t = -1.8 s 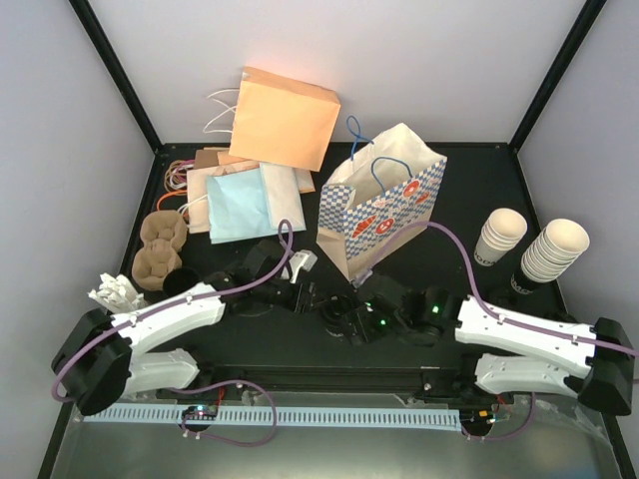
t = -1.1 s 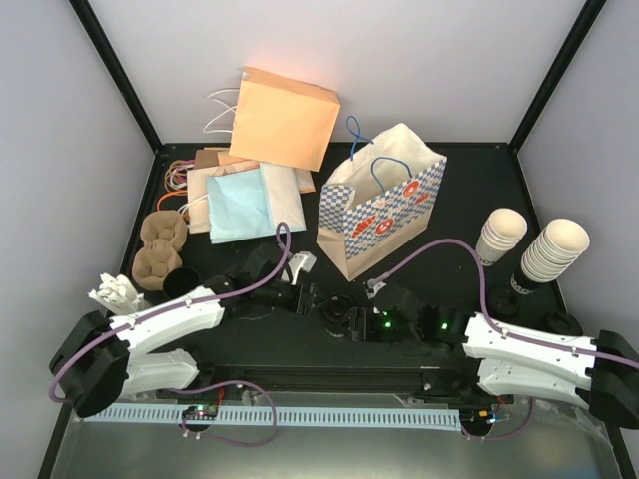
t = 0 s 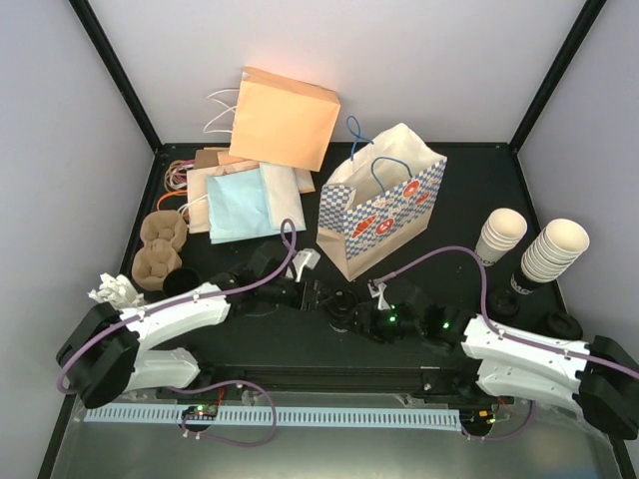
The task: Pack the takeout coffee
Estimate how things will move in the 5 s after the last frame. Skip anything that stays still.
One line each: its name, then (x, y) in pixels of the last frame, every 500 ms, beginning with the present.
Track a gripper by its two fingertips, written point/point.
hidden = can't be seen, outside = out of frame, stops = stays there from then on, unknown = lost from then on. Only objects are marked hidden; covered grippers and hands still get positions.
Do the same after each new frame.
black lidded coffee cup: (341, 310) (343, 308) (343, 308) (343, 308) (343, 308) (342, 308) (341, 308) (340, 308) (341, 303) (341, 297) (347, 288)
left gripper: (333, 303)/(336, 292) (335, 302)/(338, 292) (335, 302)/(338, 292) (335, 302)/(338, 292) (335, 303)/(338, 292) (309, 287)/(312, 272) (275, 266)/(277, 247) (272, 263)/(274, 243) (275, 262)/(276, 242) (278, 260)/(279, 241) (286, 250)/(288, 232)
right gripper: (342, 325)/(348, 307) (354, 321)/(357, 303) (366, 312)/(369, 295) (364, 310)/(367, 294) (366, 301)/(369, 285) (358, 307)/(354, 288) (345, 319)/(333, 297) (341, 321)/(326, 302) (342, 316)/(326, 297) (342, 311)/(327, 291) (348, 304)/(333, 282)

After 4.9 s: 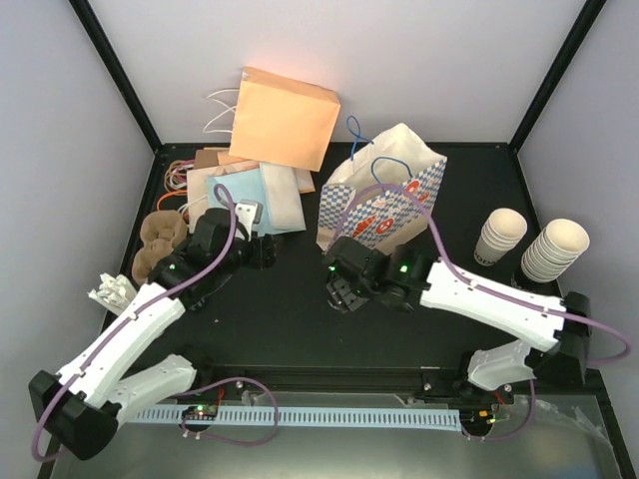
blue checkered paper bag: (380, 200) (380, 203) (380, 203) (378, 204) (360, 212) (332, 219) (327, 224) (323, 224) (323, 223) (328, 223) (334, 225)
black lidded coffee cup: (341, 291) (384, 261) (429, 220) hidden (399, 158) (359, 219) (346, 229) (340, 193) (339, 178) (347, 192) (360, 223)
brown pulp cup carrier: hidden hidden hidden hidden (354, 230) (330, 236) (330, 240) (326, 239) (326, 238) (330, 240) (337, 245)
left gripper: (281, 258)/(282, 241) (322, 198)/(325, 182) (345, 170)/(351, 157) (343, 178)/(350, 169) (328, 190)/(335, 181) (312, 212)/(319, 203) (306, 212)/(312, 203) (303, 213)/(308, 204) (297, 218)/(303, 208) (300, 219)/(305, 209) (309, 211)/(314, 202)
right gripper: (342, 306)/(327, 285) (386, 280)/(372, 256) (429, 231)/(423, 200) (432, 183)/(428, 152) (400, 183)/(391, 154) (369, 233)/(358, 207) (355, 244)/(345, 219) (343, 209)/(333, 184) (339, 192)/(329, 167) (347, 203)/(337, 179) (362, 231)/(352, 208)

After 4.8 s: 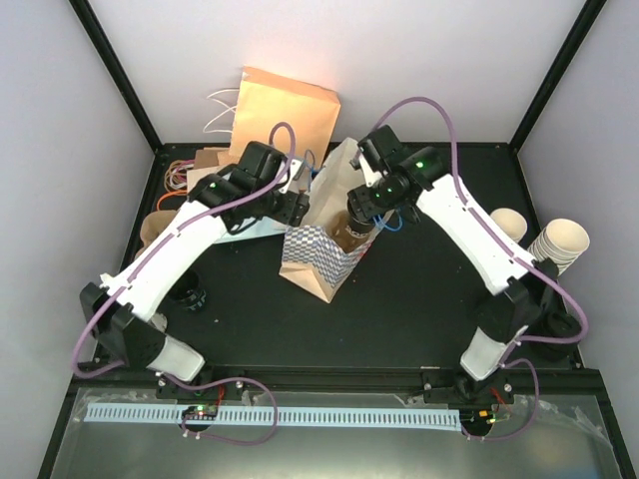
blue checkered paper bag: (332, 225) (340, 226) (345, 235) (345, 238) (353, 248) (359, 269) (354, 281) (355, 276) (364, 279) (360, 283) (363, 279)
black lidded coffee cup: (359, 217) (361, 235) (358, 234) (366, 229) (372, 250) (364, 278) (359, 285) (362, 283) (374, 270) (371, 280) (375, 282)
brown pulp cup carrier: (335, 242) (340, 249) (343, 253) (341, 250) (342, 254) (345, 269) (345, 272) (347, 266) (352, 271) (351, 273) (354, 267)
left gripper: (306, 215)/(310, 205) (315, 205)/(320, 195) (328, 208)/(334, 198) (328, 212)/(334, 202) (324, 218)/(330, 209) (325, 241)/(331, 233) (327, 274)/(332, 266) (328, 281)/(333, 274) (334, 280)/(339, 273) stops
right gripper: (360, 223)/(349, 201) (365, 247)/(356, 223) (365, 251)/(357, 224) (371, 248)/(363, 220) (372, 267)/(365, 240) (359, 291)/(360, 267) (350, 294)/(365, 275) (351, 291)/(372, 273) (361, 278)/(385, 261) (359, 287)/(382, 270) (363, 288)/(387, 271)

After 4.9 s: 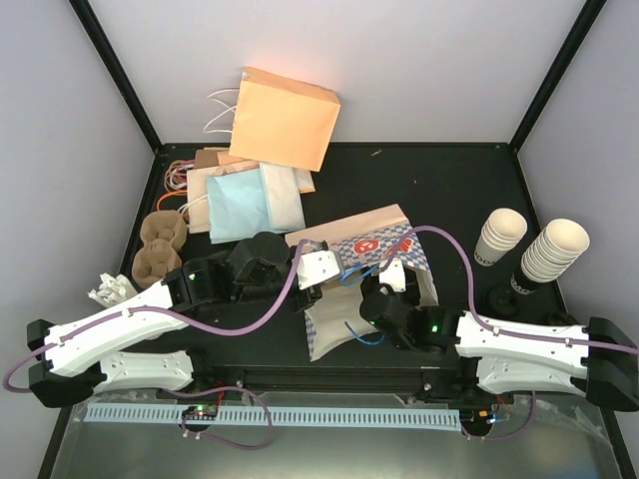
blue checkered paper bag: (362, 279) (368, 274) (368, 277) (367, 279) (367, 282) (369, 290) (371, 298) (369, 302) (367, 305) (365, 313) (366, 306)
black lidded coffee cup: (375, 282) hidden hidden hidden (373, 264) (371, 275) (370, 287) (377, 291) (371, 299) (360, 306) (369, 301)
brown pulp cup carrier: (353, 267) (356, 263) (357, 266) (357, 269) (357, 273) (356, 281) (356, 289) (358, 293) stops
left gripper: (336, 282)/(341, 275) (346, 282)/(352, 274) (346, 275)/(352, 267) (345, 268)/(351, 260) (344, 263)/(350, 255) (344, 267)/(350, 259) (344, 271)/(349, 263) (341, 286)/(346, 278) stops
right gripper: (362, 289)/(386, 272) (366, 280)/(387, 264) (366, 278)/(385, 259) (366, 276)/(382, 254) (365, 276)/(381, 253) (362, 287)/(382, 267) (360, 298)/(384, 281) (366, 300)/(390, 283) (362, 309)/(383, 291) (352, 316)/(372, 297) (358, 309)/(382, 292)

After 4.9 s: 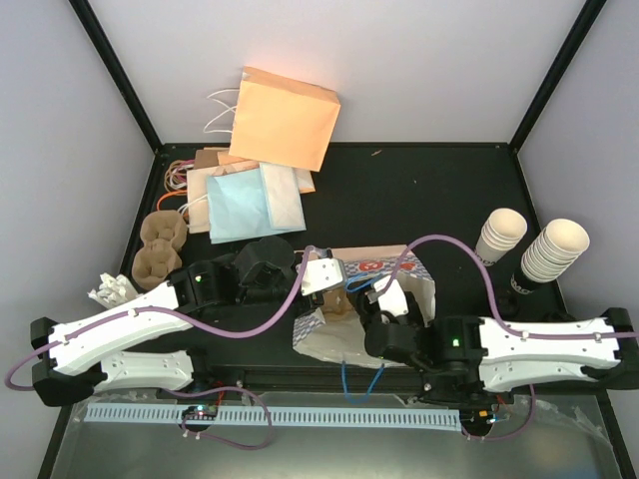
blue checkered paper bag: (365, 305) (367, 308) (366, 308) (366, 307) (367, 307) (366, 310) (356, 308) stops
black lidded coffee cup: (370, 300) (357, 307) (360, 305) (369, 300) hidden hidden hidden hidden hidden hidden hidden
brown pulp cup carrier: (358, 297) (362, 296) (361, 297) (360, 299) (360, 298) (355, 299) (347, 299) stops
left gripper: (341, 289)/(346, 281) (341, 289)/(346, 281) (342, 289)/(347, 281) (343, 289)/(348, 281) (345, 291)/(348, 278) (349, 298)/(346, 273) (302, 242)/(319, 217) (318, 225)/(321, 205) (338, 230)/(346, 214) (348, 239)/(359, 226) (340, 250)/(351, 241)
right gripper: (359, 308)/(383, 291) (346, 315)/(369, 298) (349, 313)/(373, 295) (359, 307)/(384, 290) stops

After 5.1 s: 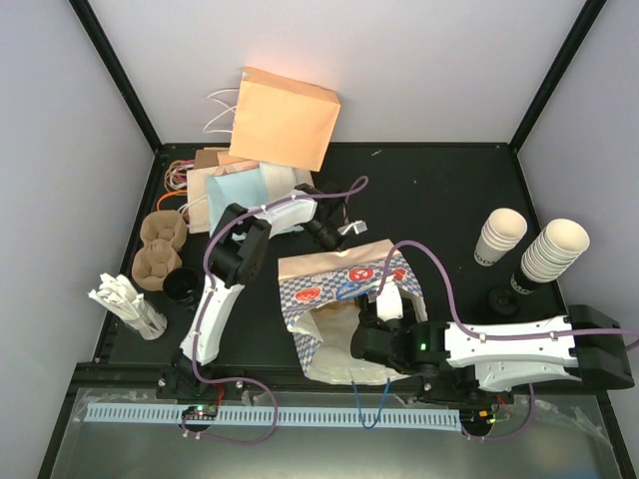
blue checkered paper bag: (352, 310) (353, 309) (352, 309) (349, 308) (355, 312) (356, 313) (358, 311) (365, 310) stops
right gripper: (360, 306)/(386, 292) (364, 307)/(390, 293) (363, 309)/(389, 295) (359, 310)/(385, 296) (373, 314)/(398, 300) (374, 313)/(399, 299) (366, 308)/(391, 293) (366, 306)/(388, 288) (361, 302)/(383, 284) stops

